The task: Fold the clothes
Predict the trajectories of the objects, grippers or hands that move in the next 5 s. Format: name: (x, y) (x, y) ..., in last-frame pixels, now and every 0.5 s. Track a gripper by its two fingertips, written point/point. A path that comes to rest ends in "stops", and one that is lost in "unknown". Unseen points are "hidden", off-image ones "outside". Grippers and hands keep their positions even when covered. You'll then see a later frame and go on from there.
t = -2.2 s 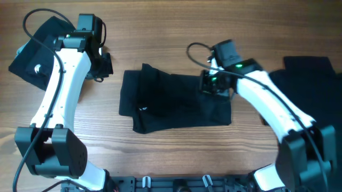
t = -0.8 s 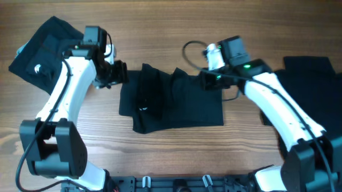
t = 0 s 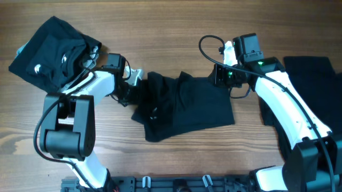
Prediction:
black garment with white logo: (182, 105) (165, 92) (176, 98) (176, 97) (174, 96) (176, 96) (177, 95) (181, 93) (183, 94) stops
robot's left gripper: (146, 101)/(146, 101) (144, 72)/(144, 72) (185, 79)/(185, 79) (186, 73)/(197, 75) (142, 74)/(145, 74) (143, 76)/(147, 75) (142, 74)/(149, 73) (140, 72)/(152, 71) (156, 71)/(156, 71) (193, 89)/(193, 89) (139, 53)/(149, 50)
robot's right gripper: (209, 78)/(212, 79) (210, 78)/(214, 78) (211, 91)/(215, 93) (212, 82)/(222, 86) (165, 83)/(176, 82) (193, 101)/(195, 102) (195, 93)/(197, 94) (216, 84)/(216, 84) (217, 92)/(224, 93) (225, 78)/(232, 80) (187, 88)/(190, 87)

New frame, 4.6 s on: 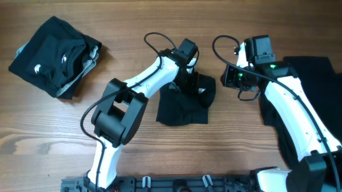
black garment with white logo: (184, 97) (183, 95) (190, 94) (186, 88) (176, 81) (176, 81) (177, 81) (170, 77) (134, 59) (97, 42) (75, 51)
robot's left gripper: (191, 89)/(194, 89) (133, 58)/(143, 55) (158, 85)/(163, 85) (177, 100)/(177, 100) (147, 49)/(150, 48) (140, 82)/(145, 80) (141, 99)/(158, 85) (168, 93)/(179, 79) (169, 86)/(170, 86) (93, 44)/(93, 43) (55, 50)/(55, 49)
robot's right gripper: (221, 78)/(228, 79) (189, 94)/(190, 94) (205, 89)/(210, 90) (219, 70)/(229, 72) (202, 63)/(211, 63) (198, 84)/(202, 85) (199, 85)/(201, 85) (200, 86)/(201, 86) (204, 90)/(204, 90) (212, 70)/(214, 70) (211, 71)/(213, 71)

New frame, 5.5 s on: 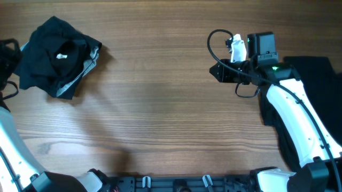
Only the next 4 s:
robot's left gripper: (3, 60)/(14, 44) (59, 59)/(66, 53) (52, 83)/(88, 80) (49, 86)/(86, 83) (50, 86)/(86, 83) (50, 86)/(86, 83) (48, 73)/(89, 76) (87, 97)/(116, 101) (90, 100)/(119, 104)
robot's right gripper: (211, 70)/(214, 70) (212, 69)/(215, 69) (232, 67)/(264, 58) (234, 73)/(265, 65) (228, 103)/(260, 88) (225, 106)/(252, 95) stops

